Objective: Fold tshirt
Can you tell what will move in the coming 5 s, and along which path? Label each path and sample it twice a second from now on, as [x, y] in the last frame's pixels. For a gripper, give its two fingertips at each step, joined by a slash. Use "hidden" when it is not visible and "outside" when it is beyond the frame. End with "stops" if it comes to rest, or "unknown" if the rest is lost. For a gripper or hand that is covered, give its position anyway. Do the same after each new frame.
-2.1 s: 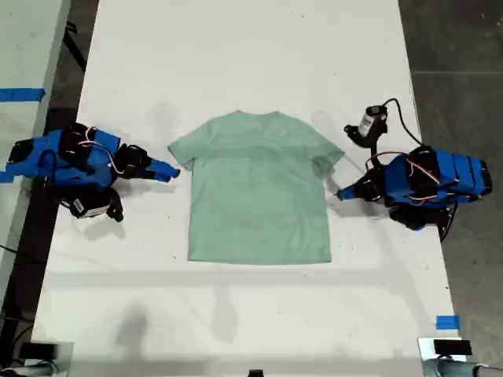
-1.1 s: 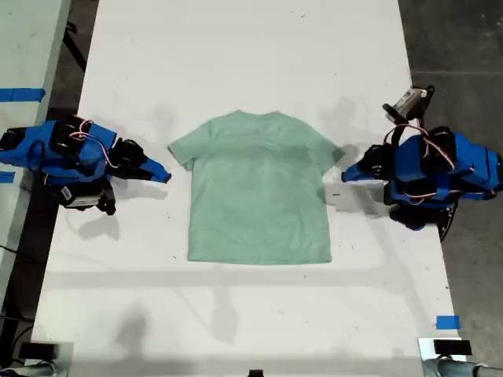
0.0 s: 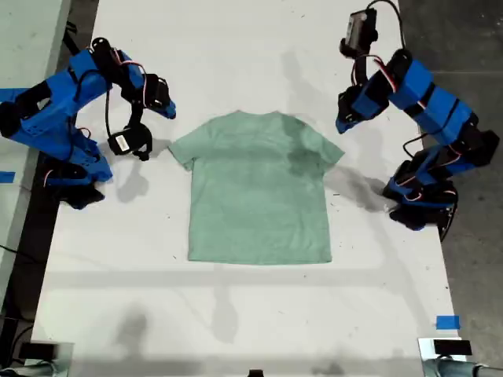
robot's left gripper: [171, 114]/[171, 114] [166, 121]/[166, 121] [167, 124]/[167, 124] [168, 124]/[168, 124] [168, 124]/[168, 124] [168, 125]/[168, 125] [169, 126]/[169, 126] [170, 125]/[170, 125] [172, 122]/[174, 122] [181, 125]/[200, 129] [183, 137]/[199, 141]
robot's right gripper: [341, 128]/[341, 128] [346, 125]/[328, 129] [349, 144]/[330, 149] [349, 153]/[334, 158] [346, 152]/[345, 152] [302, 139]/[301, 139] [277, 151]/[277, 152] [283, 147]/[266, 154] [307, 140]/[293, 147] [312, 143]/[299, 149] [315, 148]/[303, 153]

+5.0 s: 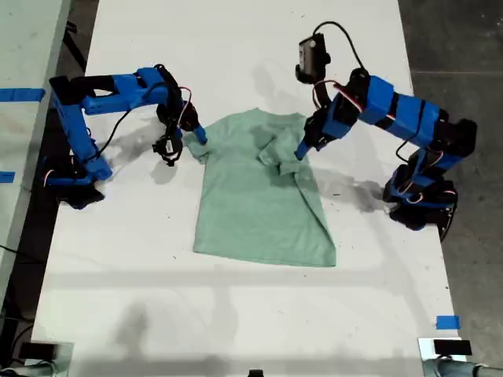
green t-shirt: [260, 190] [251, 186] [247, 184] [243, 181] stops
robot's left gripper: [183, 137]/[199, 141] [182, 138]/[182, 138] [170, 126]/[171, 126] [205, 119]/[206, 119] [236, 124]/[237, 124] [247, 127]/[266, 132] [217, 168]/[235, 172] [193, 194]/[212, 198] [193, 196]/[211, 200] [193, 195]/[211, 199] [191, 194]/[200, 195]
robot's right gripper: [315, 148]/[303, 153] [316, 148]/[304, 154] [318, 150]/[306, 155] [317, 152]/[306, 157] [318, 155]/[307, 160] [317, 157]/[305, 162] [319, 175]/[306, 182] [315, 204]/[298, 214] [311, 212]/[311, 212] [280, 195]/[280, 195] [283, 195]/[280, 196]

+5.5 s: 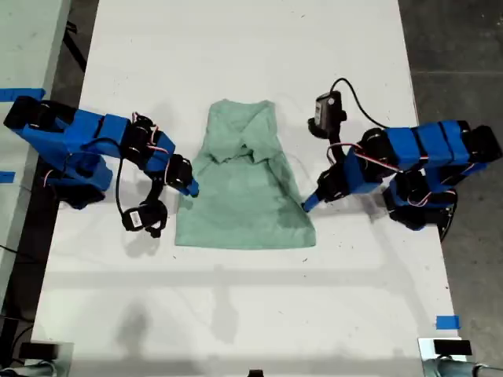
robot's left gripper: [191, 193]/[194, 194] [191, 193]/[193, 194] [189, 193]/[191, 193] [189, 193]/[190, 193] [189, 193]/[190, 194] [189, 193]/[190, 194] [189, 193]/[190, 194] [185, 192]/[187, 192] [173, 185]/[175, 185] [170, 202]/[192, 204] [174, 218]/[194, 219]
robot's right gripper: [321, 198]/[308, 204] [331, 200]/[310, 210] [323, 213]/[304, 222] [313, 218]/[304, 222] [318, 216]/[317, 216] [283, 216]/[283, 216] [271, 222]/[256, 230] [294, 197]/[277, 204] [320, 183]/[306, 187] stops

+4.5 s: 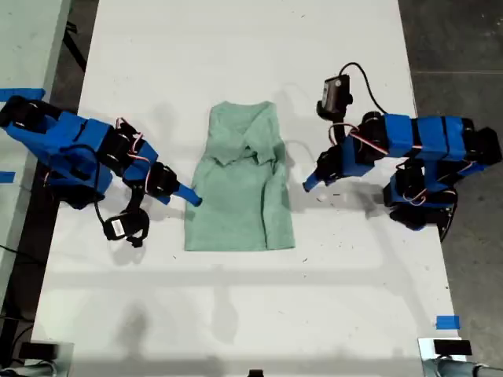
robot's left gripper: [170, 202]/[192, 204] [174, 218]/[194, 219] [177, 222]/[194, 225] [182, 222]/[199, 226] [187, 223]/[187, 223] [197, 216]/[197, 216] [229, 218]/[243, 222] [208, 206]/[227, 212] [210, 237]/[228, 240] [207, 248]/[225, 250] [202, 247]/[220, 249]
robot's right gripper: [324, 182]/[311, 185] [322, 182]/[309, 185] [321, 182]/[308, 185] [323, 183]/[311, 186] [326, 184]/[315, 186] [325, 184]/[314, 186] [323, 188]/[313, 191] [317, 194]/[309, 196] [282, 220]/[269, 226] [275, 229]/[260, 237] [275, 232]/[260, 240]

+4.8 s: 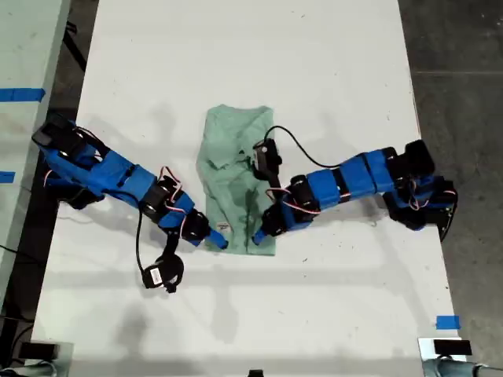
green t-shirt: [240, 179] [238, 180] [237, 179] [238, 168] [238, 158] stops
robot's left gripper: [202, 246]/[220, 248] [205, 245]/[220, 248] [203, 234]/[205, 235] [202, 239]/[203, 239] [221, 149]/[222, 149] [192, 111]/[213, 108] [155, 117]/[161, 114] [171, 199]/[172, 199] [169, 190]/[173, 188] [168, 144]/[173, 137] [165, 137]/[169, 129]
robot's right gripper: [275, 229]/[260, 237] [271, 236]/[256, 244] [265, 237]/[263, 238] [270, 229]/[269, 229] [264, 154]/[263, 154] [293, 112]/[275, 114] [345, 134]/[332, 135] [345, 196]/[345, 196] [324, 192]/[324, 192] [295, 195]/[295, 195] [284, 200]/[284, 200]

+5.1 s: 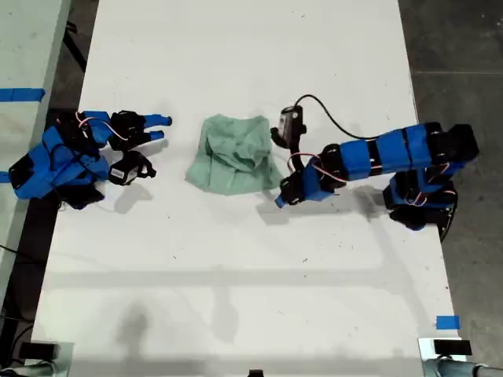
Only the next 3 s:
green t-shirt: [236, 156] [236, 156] [236, 147] [237, 141] stops
robot's right gripper: [278, 201]/[278, 201] [252, 192]/[252, 192] [264, 110]/[264, 110] [315, 98]/[315, 98] [356, 162]/[356, 162] [343, 193]/[343, 193] [340, 198]/[336, 196]

